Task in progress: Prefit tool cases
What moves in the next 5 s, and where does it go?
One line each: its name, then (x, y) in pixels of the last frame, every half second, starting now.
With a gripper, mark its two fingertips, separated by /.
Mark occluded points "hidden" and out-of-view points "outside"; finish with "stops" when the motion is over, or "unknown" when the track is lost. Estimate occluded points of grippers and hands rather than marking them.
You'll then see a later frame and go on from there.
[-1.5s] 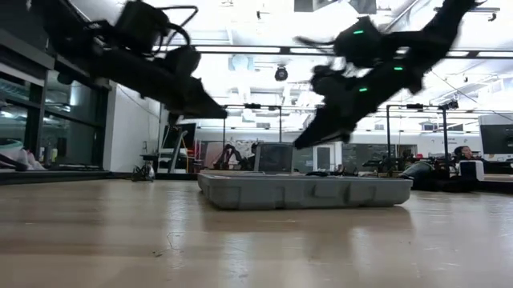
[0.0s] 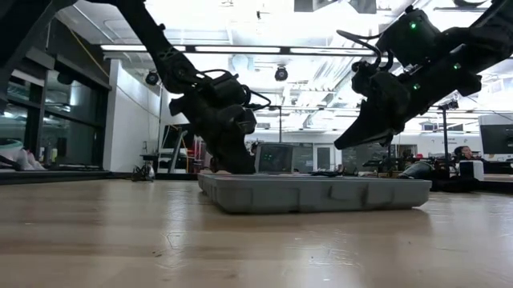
gray plastic tool case: (313, 194) (319, 196) (325, 198) (325, 198) (326, 198) (329, 199) (327, 198) (285, 187) (274, 185) (273, 180) (274, 175)
robot's left gripper: (252, 178)/(254, 171) (255, 172)/(255, 168) (254, 167)/(255, 166) (255, 169)/(256, 162) (258, 176)/(260, 158) (257, 181)/(258, 173) (255, 175)/(255, 174) (246, 158)/(246, 158) (245, 156)/(245, 155) (247, 150)/(247, 149) (251, 141)/(251, 141)
robot's right gripper: (337, 146)/(337, 146) (337, 147)/(337, 147) (339, 149)/(339, 149) (340, 150)/(340, 150) (340, 151)/(340, 151) (341, 152)/(341, 152) (342, 153)/(342, 153) (339, 149)/(339, 149) (329, 174)/(329, 174) (327, 159)/(327, 159) (331, 161)/(331, 161)

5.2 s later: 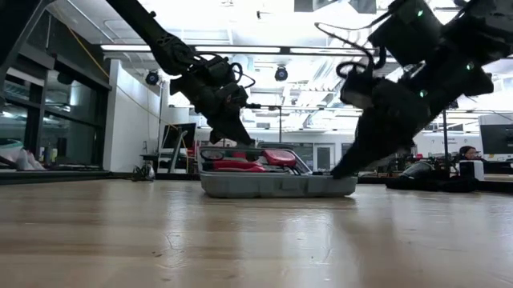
gray plastic tool case: (274, 174) (269, 168) (265, 163) (268, 160) (261, 162) (247, 174) (250, 174) stops
robot's left gripper: (251, 141)/(251, 141) (256, 139)/(256, 138) (257, 117)/(257, 117) (264, 127)/(264, 127) (269, 125)/(269, 125) (255, 169)/(256, 168) (264, 163)/(266, 159) (268, 135)/(270, 129) (223, 91)/(224, 83) (154, 122)/(155, 111) (153, 114)/(153, 102)
robot's right gripper: (335, 174)/(335, 174) (319, 200)/(319, 200) (318, 198)/(318, 198) (316, 196)/(316, 196) (311, 190)/(311, 190) (312, 189)/(312, 189) (318, 193)/(318, 193) (322, 159)/(322, 159) (352, 83)/(352, 83) (384, 66)/(384, 66) (368, 48)/(368, 48)

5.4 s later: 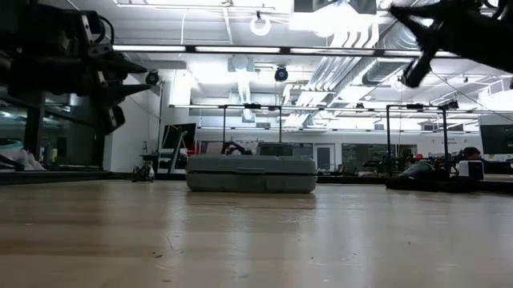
robot's left gripper: (150, 85)/(147, 71) (128, 74)/(124, 61) (128, 66)/(123, 53) (110, 53)/(102, 38) (105, 51)/(97, 35) (107, 52)/(99, 36) (107, 52)/(99, 36) (97, 46)/(87, 29) stops
robot's right gripper: (391, 5)/(391, 5) (405, 36)/(405, 36) (413, 38)/(413, 38) (488, 27)/(488, 27) (505, 24)/(505, 24) (434, 50)/(434, 50) (425, 54)/(425, 54) (406, 71)/(406, 71) (398, 81)/(398, 81) stops

